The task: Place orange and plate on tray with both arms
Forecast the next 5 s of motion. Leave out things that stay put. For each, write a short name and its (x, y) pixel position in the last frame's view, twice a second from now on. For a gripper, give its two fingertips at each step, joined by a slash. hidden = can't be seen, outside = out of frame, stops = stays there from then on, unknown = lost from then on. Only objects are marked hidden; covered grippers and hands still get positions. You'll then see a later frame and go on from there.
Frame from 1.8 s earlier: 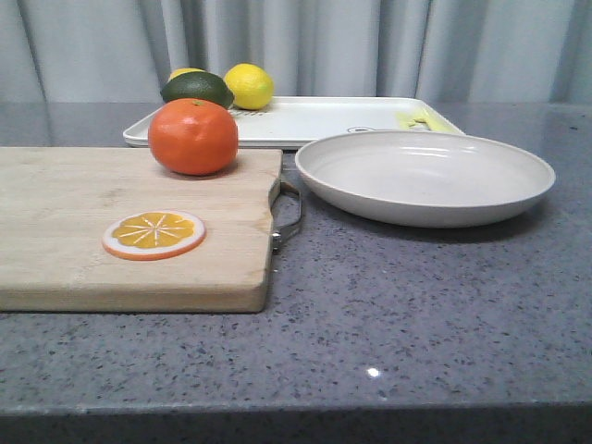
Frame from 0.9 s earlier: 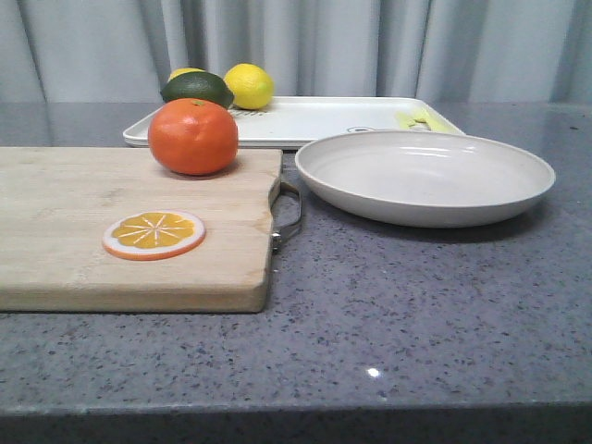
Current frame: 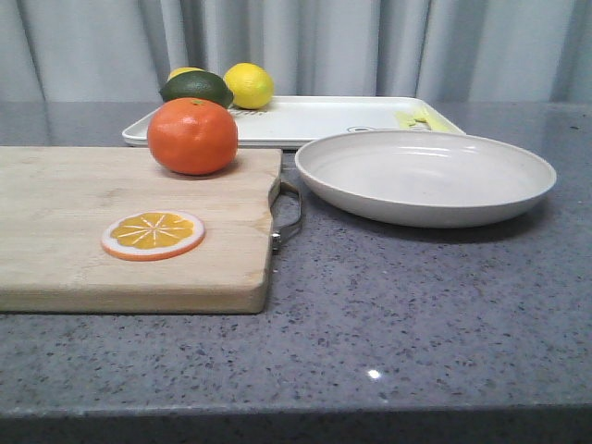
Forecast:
whole orange: (193, 137) (193, 137) (193, 137) (193, 137) (193, 137) (193, 137) (193, 137) (193, 137) (193, 137) (207, 103) (246, 75)
robot's left gripper: outside outside outside outside outside outside (121, 56)/(186, 41) (169, 108)/(231, 97) (171, 127)/(230, 117) (175, 124)/(226, 115) (221, 51)/(273, 37)

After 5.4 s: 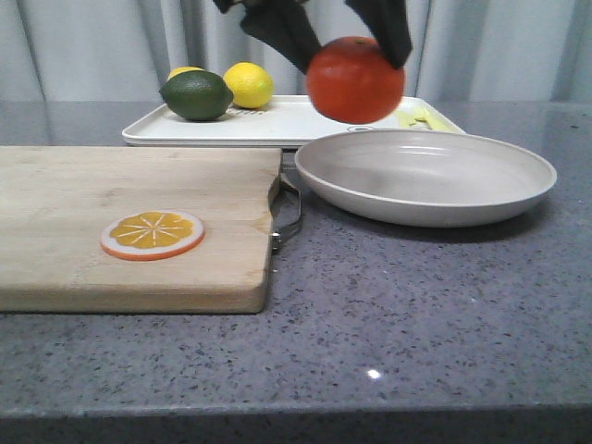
whole orange: (355, 80) (408, 124) (406, 144) (405, 151) stops
robot's left gripper: (334, 70)/(392, 57) (382, 114)/(440, 105) (381, 133)/(438, 126) (375, 138)/(445, 131) (379, 102)/(451, 92) (394, 54)/(404, 52) outside outside outside outside outside

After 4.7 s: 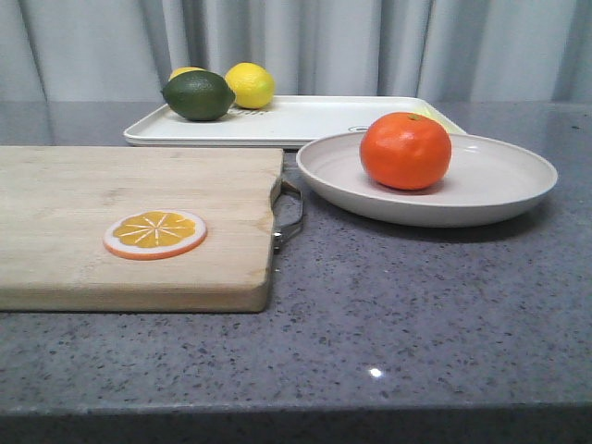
whole orange: (405, 151) (405, 151) (405, 151) (406, 151) (409, 151) (411, 150) (391, 122) (348, 54) (315, 48) (302, 77) (308, 83)
round white plate: (426, 178) (426, 178) (426, 178) (427, 178) (430, 178) (433, 178) (413, 147) (365, 79) (328, 70) (312, 93) (318, 100)
robot's right gripper: outside outside (581, 66)/outside (525, 123)/(574, 130) (524, 156)/(559, 160) (537, 157)/(542, 158) (529, 136)/(533, 137) (473, 45)/(477, 47) (415, 51)/(418, 52) (389, 80)/(392, 81) (394, 87)/(397, 88)

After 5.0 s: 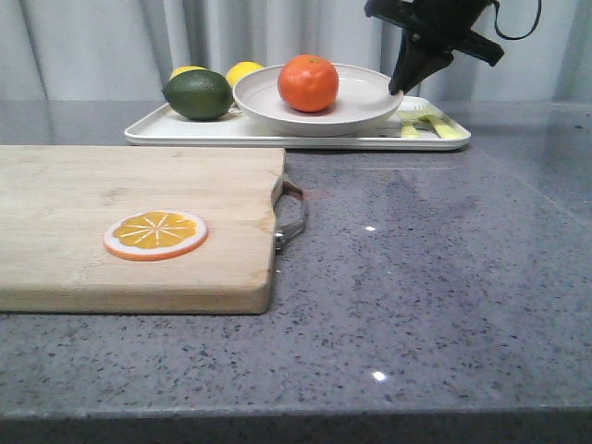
whole orange: (308, 83) (307, 89) (305, 95) stops
round white plate: (318, 100) (317, 103) (315, 110) (314, 115) stops
robot's right gripper: (394, 87)/(397, 88) (392, 99)/(394, 100) (388, 98)/(396, 101) (385, 65)/(400, 71) (401, 25)/(401, 25) outside outside outside outside stops

